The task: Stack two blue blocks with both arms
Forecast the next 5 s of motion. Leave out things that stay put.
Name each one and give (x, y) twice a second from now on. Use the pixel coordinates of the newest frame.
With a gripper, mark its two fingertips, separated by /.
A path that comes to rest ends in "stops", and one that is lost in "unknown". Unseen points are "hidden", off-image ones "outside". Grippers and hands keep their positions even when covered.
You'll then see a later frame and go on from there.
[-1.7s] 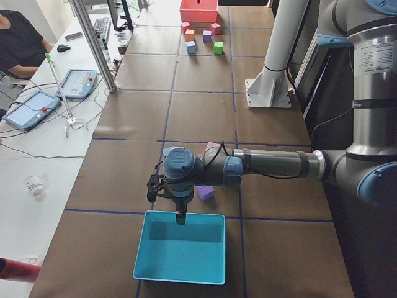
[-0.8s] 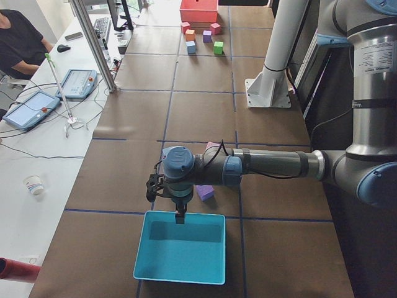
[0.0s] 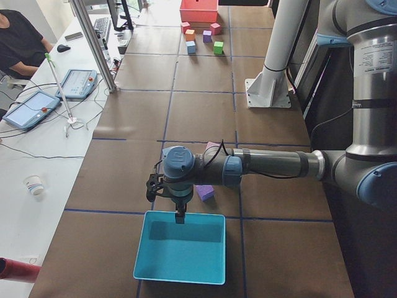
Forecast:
robot's right gripper: (197, 1)/outside (197, 1)/outside outside (187, 2)/outside (182, 15)/(182, 11) (184, 34)/(184, 28) (188, 41)/(186, 34) (191, 45)/(188, 39) (192, 48)/(190, 42) (193, 49)/(190, 44) (190, 47)/(188, 43)

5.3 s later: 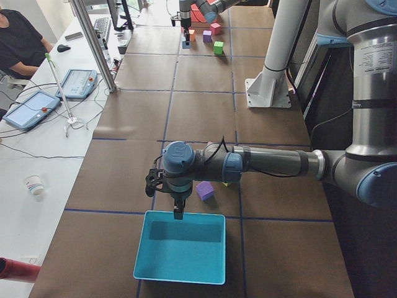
light blue block: (186, 42) (188, 55) (190, 67) (192, 79) (194, 87) stops
robot's left gripper: (181, 215)/(184, 192) (181, 215)/(183, 192) (181, 215)/(183, 192) (181, 215)/(184, 192) (181, 215)/(183, 192) (181, 215)/(183, 192) (181, 214)/(183, 191) (179, 211)/(182, 188) (175, 187)/(180, 167) (175, 151)/(176, 133) (172, 145)/(170, 131)
robot's right gripper: (187, 45)/(186, 42) (189, 57)/(189, 53) (194, 78)/(194, 73) (195, 89)/(195, 83) (195, 90)/(195, 85) (195, 91)/(195, 84) (193, 91)/(194, 81) (192, 78)/(193, 68) (189, 59)/(190, 51) (182, 41)/(182, 33) (180, 26)/(179, 20)

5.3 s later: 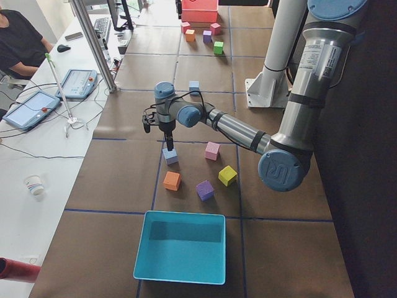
light blue block: (170, 155) (170, 155) (170, 155) (171, 150) (176, 127) (181, 105) (184, 88) (188, 75) (192, 77) (193, 79) (193, 80)
robot's left gripper: (171, 150)/(168, 136) (171, 157)/(168, 143) (171, 161)/(168, 147) (170, 161)/(167, 149) (174, 147)/(172, 139) (179, 111)/(177, 105) (181, 84)/(181, 78) (186, 77)/(186, 71) (190, 79)/(190, 74) stops
robot's right gripper: (180, 20)/(178, 14) (180, 15)/(178, 9) (180, 14)/(179, 9) (181, 14)/(179, 8) (182, 12)/(181, 6) (184, 9)/(184, 3) (187, 4)/outside outside stops

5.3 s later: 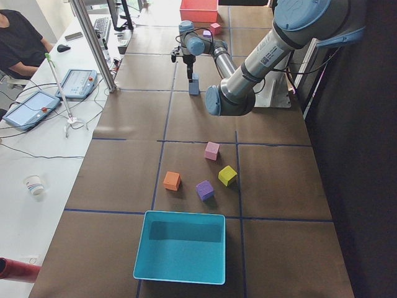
robot's left gripper: (191, 82)/(192, 74) (190, 81)/(191, 72) (188, 82)/(189, 72) (183, 101)/(186, 89) (173, 136)/(179, 122) (170, 184)/(176, 165) (168, 220)/(174, 198) (172, 225)/(176, 202) (172, 225)/(176, 202) stops

